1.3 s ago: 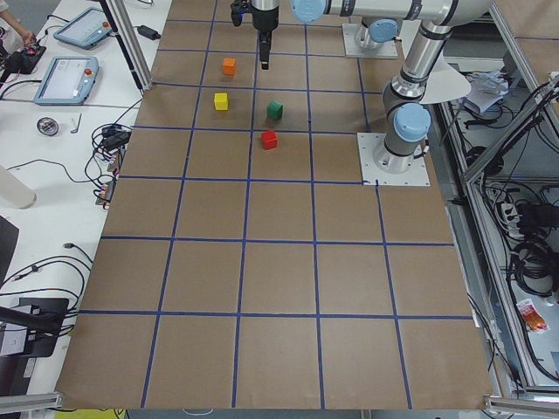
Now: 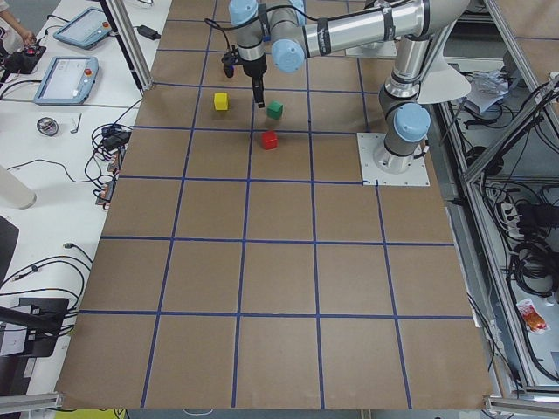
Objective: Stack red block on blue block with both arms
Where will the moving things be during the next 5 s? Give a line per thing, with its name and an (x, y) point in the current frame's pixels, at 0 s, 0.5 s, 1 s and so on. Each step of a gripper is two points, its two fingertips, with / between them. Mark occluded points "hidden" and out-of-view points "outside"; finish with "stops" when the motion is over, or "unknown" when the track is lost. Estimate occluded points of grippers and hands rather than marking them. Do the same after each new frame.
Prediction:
red block: (269, 140) (269, 139) (268, 139) (268, 139) (258, 114) (259, 92) (262, 73) (262, 77) (261, 81) stops
right gripper: (261, 108)/(260, 100) (264, 120)/(263, 111) (266, 131)/(265, 123) (269, 143)/(268, 134) (258, 120)/(258, 111) (259, 96)/(259, 88) (261, 77)/(261, 69) (254, 76)/(254, 68) (246, 75)/(246, 67) (248, 71)/(248, 64) (257, 67)/(257, 59)

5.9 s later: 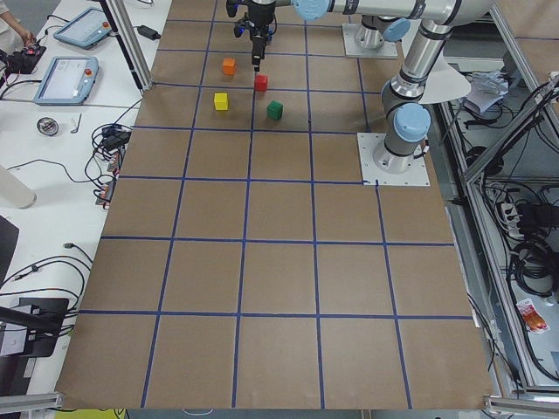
left gripper: (257, 72)/(258, 64) (257, 78)/(258, 70) (258, 85)/(259, 77) (258, 82)/(259, 74) (258, 75)/(260, 67) (260, 48)/(261, 41) (261, 24)/(262, 18) stops

